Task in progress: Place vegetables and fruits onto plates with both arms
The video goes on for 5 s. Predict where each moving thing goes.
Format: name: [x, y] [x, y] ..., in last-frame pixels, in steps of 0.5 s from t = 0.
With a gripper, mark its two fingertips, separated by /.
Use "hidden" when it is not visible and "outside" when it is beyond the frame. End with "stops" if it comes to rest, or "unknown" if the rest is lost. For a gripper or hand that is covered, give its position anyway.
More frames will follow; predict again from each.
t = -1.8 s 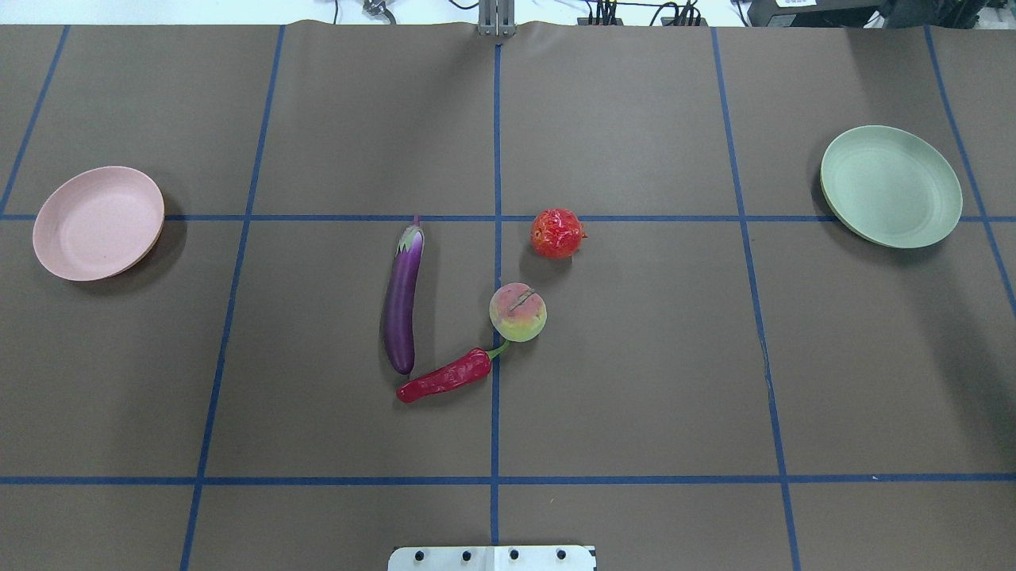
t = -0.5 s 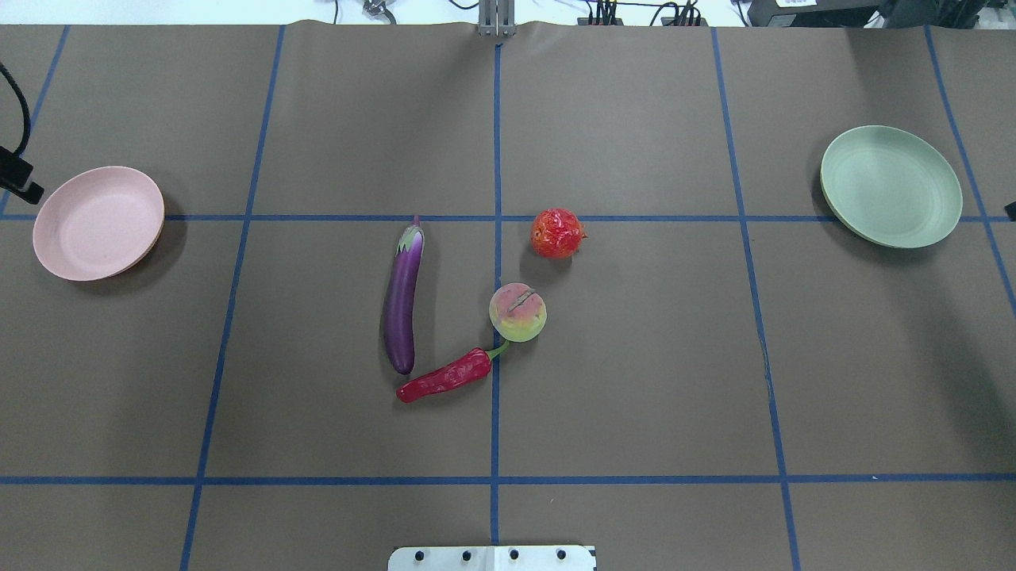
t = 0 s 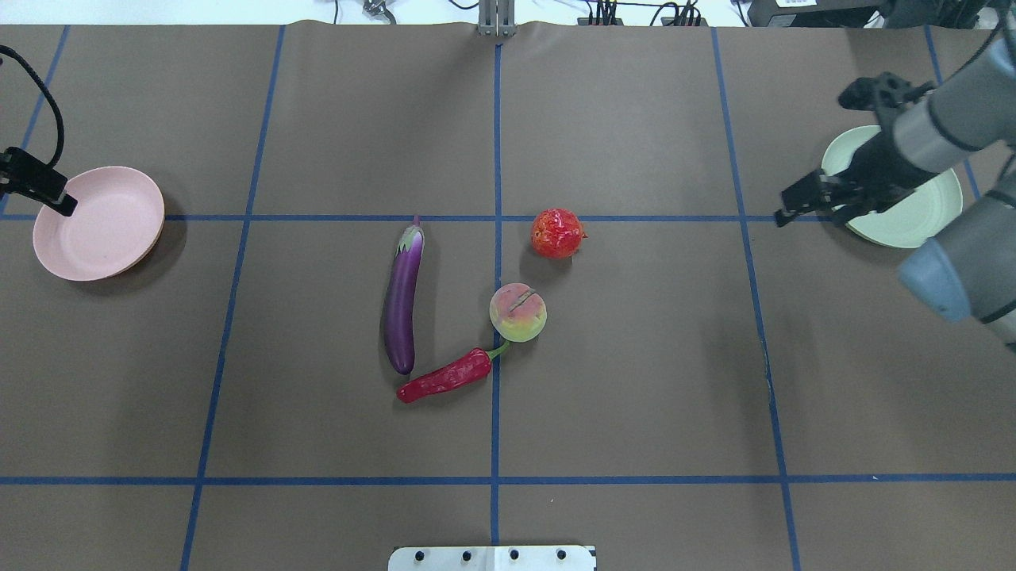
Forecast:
red pomegranate: [557, 233] [557, 233] [557, 233] [557, 233] [557, 233] [570, 213] [608, 188] [754, 139] [874, 161] [928, 195] [927, 213]
robot's left gripper: [2, 199]/[69, 209] [5, 200]/[71, 211] [6, 201]/[72, 212] [5, 200]/[72, 211] [4, 200]/[71, 211] [4, 201]/[70, 212] [8, 195]/[75, 207] [62, 207]/[129, 214] [221, 226]/[287, 229] [324, 239]/[386, 243] [366, 261]/[420, 266]
robot's right gripper: [787, 226]/[838, 225] [604, 237]/[659, 247] [548, 222]/[603, 239] [538, 214]/[591, 232] [536, 226]/[586, 241] [537, 231]/[582, 244] [581, 174]/[627, 187] [729, 129]/[774, 139] [857, 158]/[903, 162] [904, 205]/[949, 205] [902, 204]/[954, 203]

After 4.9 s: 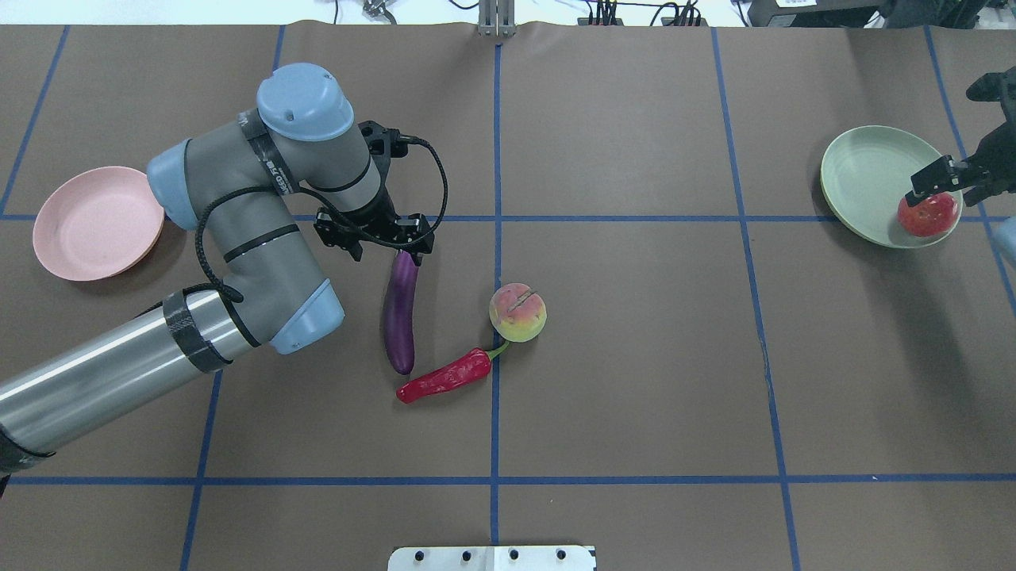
purple eggplant: [403, 300] [403, 300] [402, 295] [345, 249] [229, 179] [149, 176] [86, 175] [94, 186] stops
robot's left gripper: [362, 256]/[417, 262] [375, 280]/[424, 286] [384, 288]/[419, 293] [352, 237]/[375, 238] [221, 177]/[244, 176] [111, 157]/[133, 158] [63, 169]/[100, 172] [51, 162]/[107, 163] [53, 145]/[110, 144] stops
robot's right gripper: [904, 206]/[956, 206] [898, 191]/[948, 193] [879, 173]/[929, 179] [791, 180]/[843, 196] [655, 224]/[710, 248] [614, 249]/[670, 274] [603, 264]/[659, 288] [589, 282]/[645, 304] [541, 290]/[592, 324] [516, 276]/[552, 324] [512, 281]/[543, 330]

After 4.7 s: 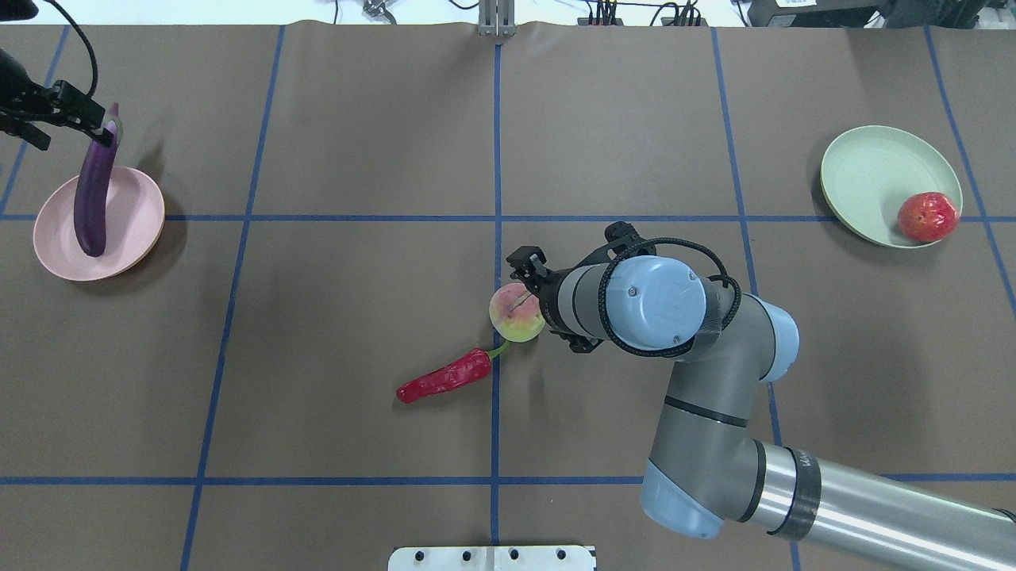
yellow-pink peach: [518, 312] [529, 289] [540, 265] [608, 209] [757, 155] [865, 142] [880, 148] [886, 156] [895, 160] [902, 161] [903, 157]
robot's left gripper: [49, 147]/[107, 145] [46, 149]/[105, 147] [85, 152]/[146, 143] [265, 227]/[325, 205] [371, 295]/[431, 272] [412, 316]/[475, 295] [422, 343]/[485, 321] [418, 356]/[478, 332] [421, 352]/[484, 352] [426, 341]/[485, 365] [425, 361]/[480, 394]
robot's right gripper: [513, 277]/[546, 326] [509, 284]/[540, 333] [505, 281]/[532, 321] [585, 195]/[621, 231] [732, 145]/[776, 165] [843, 139]/[891, 143] [878, 155]/[926, 158] [875, 153]/[934, 156] [871, 148]/[928, 152] [881, 141]/[938, 148] [894, 156]/[950, 167]

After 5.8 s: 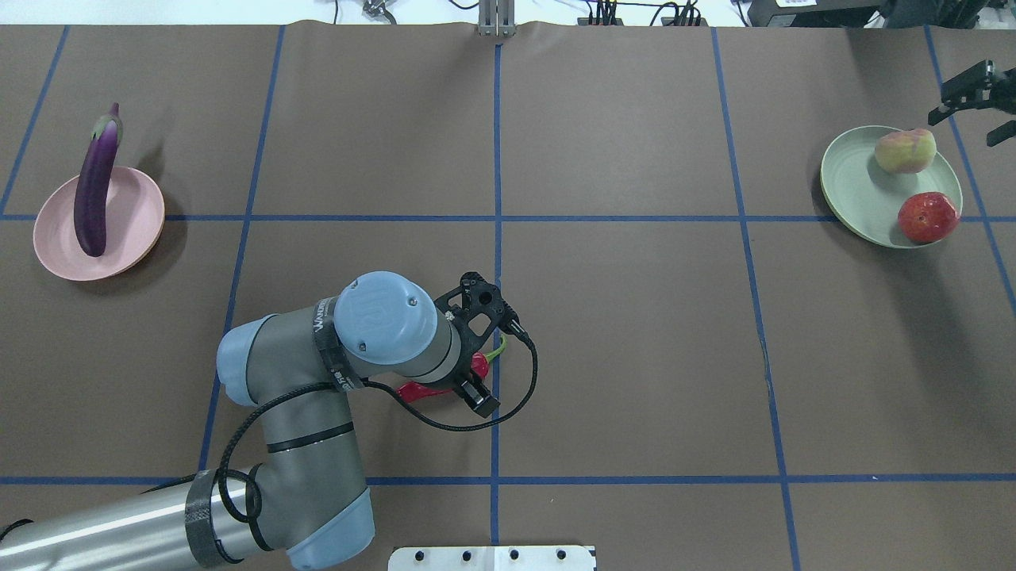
red chili pepper: [448, 376] [448, 376] [448, 376] [448, 376] [451, 373] [368, 303] [239, 209] [144, 187] [97, 185] [110, 199] [133, 214]
robot's left gripper: [446, 351]/[483, 395] [436, 330]/[472, 373] [436, 336]/[472, 379] [442, 355]/[477, 398] [452, 366]/[469, 387] [398, 276]/[415, 289] [238, 199]/[260, 206] [133, 174]/[157, 176] [94, 180]/[117, 182] [83, 182]/[123, 185] [66, 163]/[129, 166]
robot's right gripper: [928, 126]/[981, 145] [968, 161]/outside [974, 211]/outside [959, 218]/[1014, 238] [949, 219]/[1005, 240] [944, 217]/[1000, 238] [931, 213]/[988, 230] [914, 213]/[971, 228] [897, 219]/[954, 232] stops

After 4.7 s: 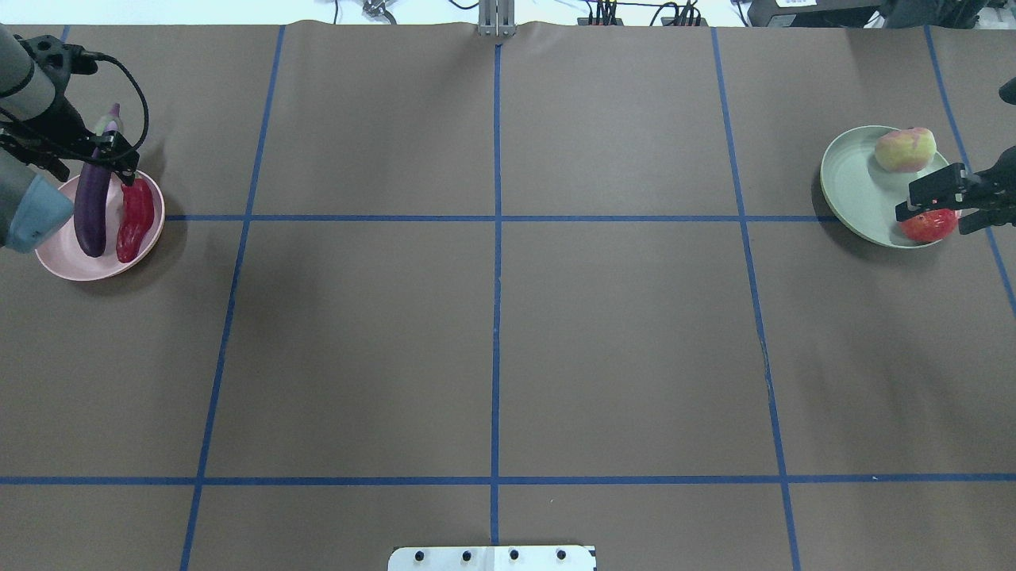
robot's left gripper: [75, 177]/[128, 181] [49, 145]/[111, 145] outside outside outside outside outside outside outside outside outside
robot's right gripper: [893, 219]/[950, 231] [903, 210]/[961, 222] [948, 196]/[1008, 204] outside outside outside outside outside outside stops

